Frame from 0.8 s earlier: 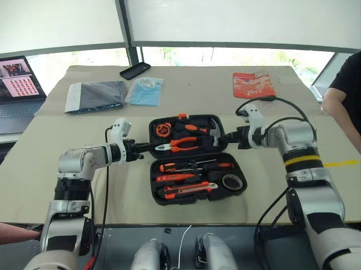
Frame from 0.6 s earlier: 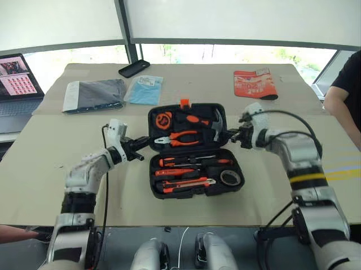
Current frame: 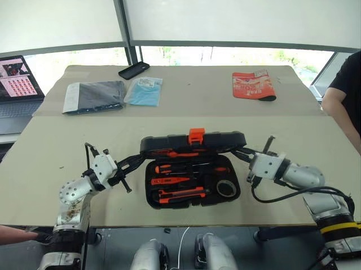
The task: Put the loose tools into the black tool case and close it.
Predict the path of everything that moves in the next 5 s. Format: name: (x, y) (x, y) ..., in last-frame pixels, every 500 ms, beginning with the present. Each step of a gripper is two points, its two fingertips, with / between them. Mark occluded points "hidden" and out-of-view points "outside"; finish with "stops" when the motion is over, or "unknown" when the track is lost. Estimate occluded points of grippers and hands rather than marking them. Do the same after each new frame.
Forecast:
black tool case: (193, 168) (197, 183) (197, 183) (183, 168) (183, 163) (184, 163) (184, 165) (183, 166) stops
left gripper: (144, 154)/(146, 157) (127, 159)/(139, 182) (149, 149)/(149, 151) (144, 159)/(144, 162) (138, 152)/(138, 154) (186, 145)/(186, 148) (196, 161)/(196, 163) (194, 163)/(194, 165) (192, 163)/(192, 165) stops
right gripper: (232, 148)/(231, 151) (268, 157)/(256, 179) (237, 222)/(237, 224) (214, 177)/(214, 179) (222, 165)/(222, 167) (233, 188)/(233, 189) (220, 184)/(220, 186) (208, 185)/(208, 187) (202, 185)/(202, 187) (198, 183)/(198, 185) (199, 182)/(199, 184)

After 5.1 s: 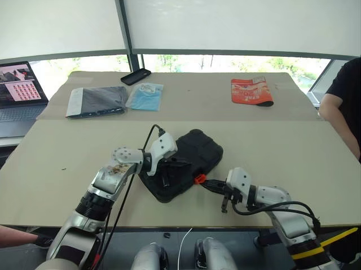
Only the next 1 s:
left gripper: (191, 163)/(191, 165) (191, 163)/(191, 165) (161, 154)/(166, 166)
right gripper: (199, 182)/(199, 184) (195, 178)/(195, 180) (231, 167)/(227, 179)

